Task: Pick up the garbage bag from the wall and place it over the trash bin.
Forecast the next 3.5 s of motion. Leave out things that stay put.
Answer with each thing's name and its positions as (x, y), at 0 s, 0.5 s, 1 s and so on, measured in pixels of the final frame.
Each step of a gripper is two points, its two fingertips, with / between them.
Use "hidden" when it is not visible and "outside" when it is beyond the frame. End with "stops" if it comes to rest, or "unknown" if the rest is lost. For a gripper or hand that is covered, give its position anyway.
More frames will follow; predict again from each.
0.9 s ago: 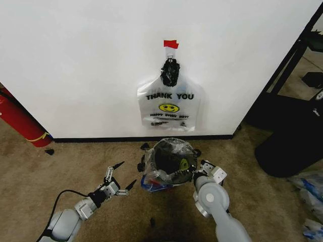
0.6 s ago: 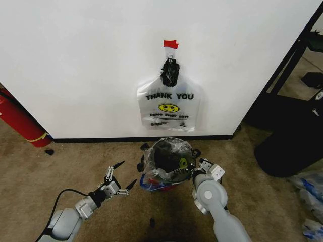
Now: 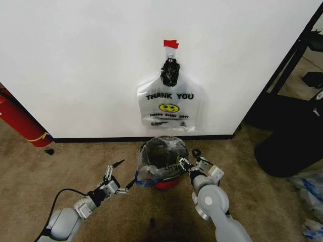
robot's left gripper: (124, 161)/(135, 177) (122, 158)/(135, 175) (104, 125)/(125, 128) (95, 122)/(117, 122) (94, 123)/(117, 124) (94, 123)/(117, 124) (95, 124)/(118, 125) (99, 124)/(122, 126)
robot's right gripper: (190, 164)/(181, 156) (188, 154)/(177, 147) (240, 138)/(214, 139) (255, 154)/(225, 155) (243, 150)/(213, 152) (237, 149)/(208, 152) (236, 147)/(207, 150) (235, 146)/(207, 149)

